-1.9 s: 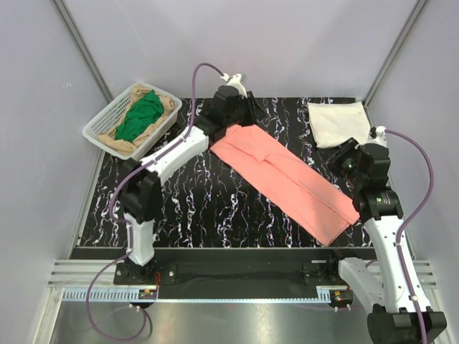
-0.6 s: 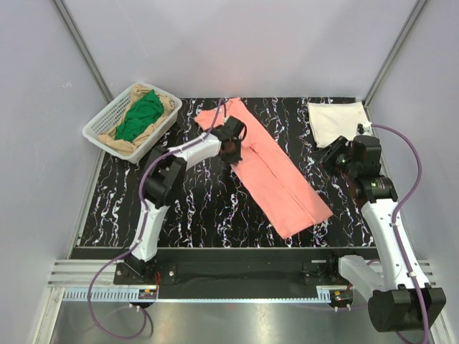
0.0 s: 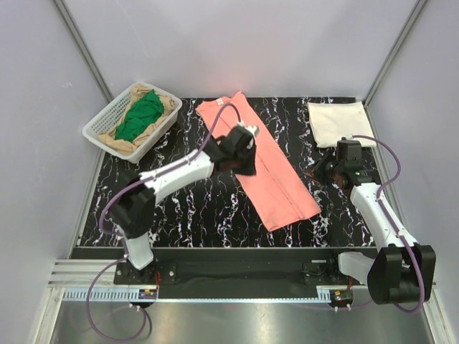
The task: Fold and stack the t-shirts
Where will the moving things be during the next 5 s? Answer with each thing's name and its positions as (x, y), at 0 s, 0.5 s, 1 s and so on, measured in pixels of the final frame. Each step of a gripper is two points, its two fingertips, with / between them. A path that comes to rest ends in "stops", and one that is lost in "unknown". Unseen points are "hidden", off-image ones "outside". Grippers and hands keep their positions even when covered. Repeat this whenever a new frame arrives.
salmon pink t-shirt: (258, 161) (258, 161) (258, 161) (258, 161) (258, 161) (257, 162) (245, 172) (241, 177) (240, 178) (237, 179) (236, 180)
robot's left gripper: (255, 173)/(255, 173) (268, 220)/(268, 220) (242, 226)/(244, 226) (258, 220)/(271, 219) (260, 228)/(272, 227) (263, 227)/(264, 227) (228, 240)/(228, 240) (209, 239)/(221, 238) (209, 240)/(216, 240) (206, 242)/(211, 242) (207, 243)/(216, 242)
robot's right gripper: (305, 172)/(306, 173) (304, 174)/(306, 175) (301, 182)/(303, 183) (302, 179)/(304, 181) (302, 178)/(304, 180) (302, 180)/(304, 181) (284, 203)/(288, 205) (283, 212)/(287, 215) (263, 210)/(268, 211) (249, 219)/(254, 220) (269, 240)/(277, 242)

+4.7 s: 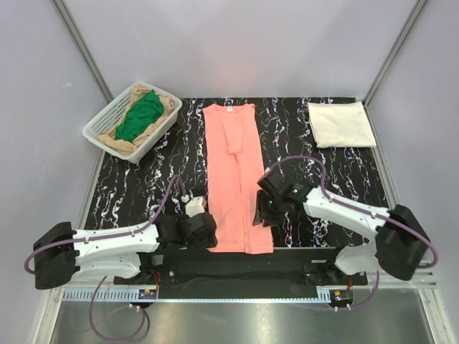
salmon pink t-shirt: (236, 180) (236, 180) (236, 180) (236, 180) (236, 178) (235, 167) (234, 153) (232, 148) stops
robot's left gripper: (204, 242)/(216, 241) (205, 247)/(214, 246) (208, 249)/(214, 249) (208, 248)/(213, 248) (213, 246)/(213, 246) (212, 211)/(212, 211) (214, 160)/(214, 160) (209, 149)/(209, 149) (208, 148)/(208, 148) (201, 146)/(208, 144) (209, 152)/(216, 151)
robot's right gripper: (255, 224)/(263, 225) (271, 245)/(279, 247) (268, 247)/(276, 250) (269, 247)/(275, 249) (271, 247)/(271, 247) (263, 205)/(263, 205) (260, 163)/(260, 163) (259, 148)/(259, 148) (260, 145)/(260, 145) (256, 138)/(263, 137) (258, 148)/(262, 148)

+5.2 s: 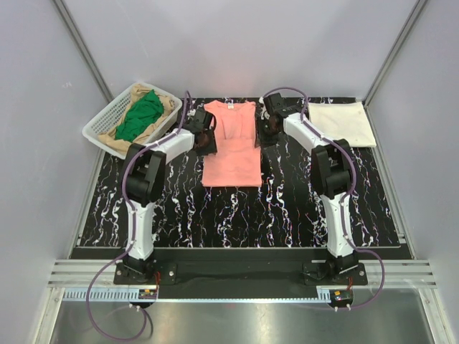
salmon pink t-shirt: (232, 145) (232, 145) (232, 145) (232, 145) (232, 148) (232, 155) (232, 165) (232, 172) stops
robot's left gripper: (208, 154)/(214, 153) (198, 154)/(208, 152) (197, 183)/(208, 181) (203, 185)/(207, 184) (207, 189)/(207, 189) (207, 195)/(207, 195) (205, 210)/(205, 210) (195, 217)/(205, 215) (200, 220)/(208, 216) (205, 219)/(211, 217) (209, 220)/(209, 220)
robot's right gripper: (256, 147)/(262, 147) (263, 166)/(271, 167) (258, 177)/(266, 178) (259, 183)/(264, 184) (262, 186)/(262, 186) (267, 192)/(267, 192) (266, 207)/(266, 207) (265, 209)/(272, 213) (264, 213)/(270, 218) (264, 213)/(268, 217) (268, 213)/(268, 213)

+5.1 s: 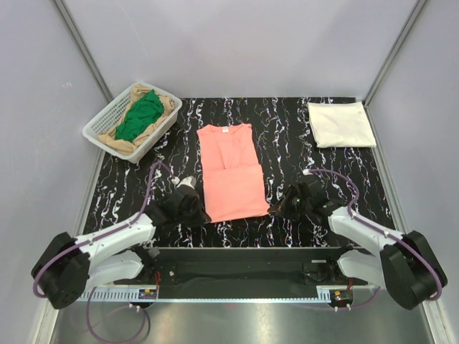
salmon pink t-shirt: (232, 173) (233, 176) (232, 174) (230, 166) (230, 159) (226, 154) (224, 148) (224, 148) (224, 150) (226, 154) (228, 160)
robot's left gripper: (210, 219)/(210, 219) (217, 218)/(217, 218) (211, 190)/(211, 190) (200, 155)/(200, 155) (204, 139)/(204, 139) (200, 134)/(200, 134) (195, 125)/(201, 123) (202, 134)/(210, 133) (205, 153)/(213, 152) (204, 159)/(212, 157) (202, 159)/(211, 158)
robot's right gripper: (269, 211)/(269, 211) (276, 205)/(276, 205) (274, 182)/(274, 182) (261, 146)/(261, 146) (260, 130)/(260, 130) (253, 128)/(253, 128) (250, 115)/(258, 118) (253, 144)/(262, 146) (244, 157)/(251, 159) (253, 169)/(253, 169) (256, 172)/(261, 173)

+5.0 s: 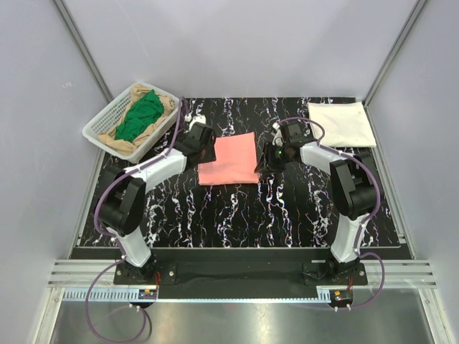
robot's left gripper: (202, 157)/(211, 155) (200, 140)/(210, 139) (195, 141)/(205, 141) (200, 143)/(200, 143) (199, 140)/(199, 140) (197, 138)/(198, 138) (188, 126)/(196, 125) (207, 171)/(212, 171) (208, 167)/(213, 167) (212, 180)/(216, 180) (204, 180)/(210, 180)
robot's right gripper: (256, 171)/(262, 173) (252, 140)/(260, 141) (252, 146)/(258, 147) (249, 143)/(255, 144) (249, 143)/(249, 143) (250, 139)/(254, 142) (248, 138)/(248, 138) (229, 171)/(229, 171) (228, 164)/(228, 164) (231, 172)/(231, 172) (239, 178)/(239, 178)

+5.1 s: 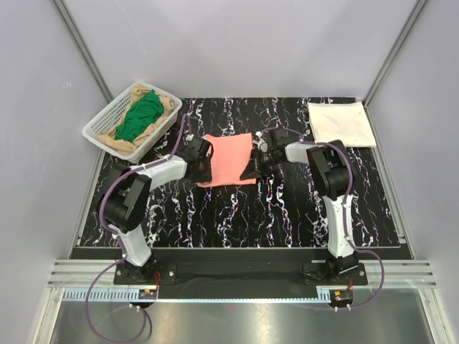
salmon pink t-shirt: (227, 160) (227, 160) (227, 160) (227, 156) (227, 155) (227, 155) (229, 157) (230, 163) (233, 166) (268, 162) (311, 156)
robot's left gripper: (203, 180)/(209, 180) (194, 171)/(203, 170) (190, 162)/(200, 160) (199, 149)/(203, 149) (203, 142)/(207, 142) (204, 142)/(209, 142) (204, 146)/(209, 145) (204, 151)/(210, 150) (193, 136)/(202, 135) (195, 159)/(205, 159) (200, 161)/(210, 162)
robot's right gripper: (241, 178)/(241, 178) (245, 172)/(247, 173) (250, 141)/(259, 144) (254, 138)/(266, 140) (251, 139)/(264, 143) (251, 138)/(263, 142) (251, 141)/(259, 143) (257, 151)/(259, 151) (264, 154)/(264, 154) (298, 142)/(298, 142) (333, 124)/(333, 124)

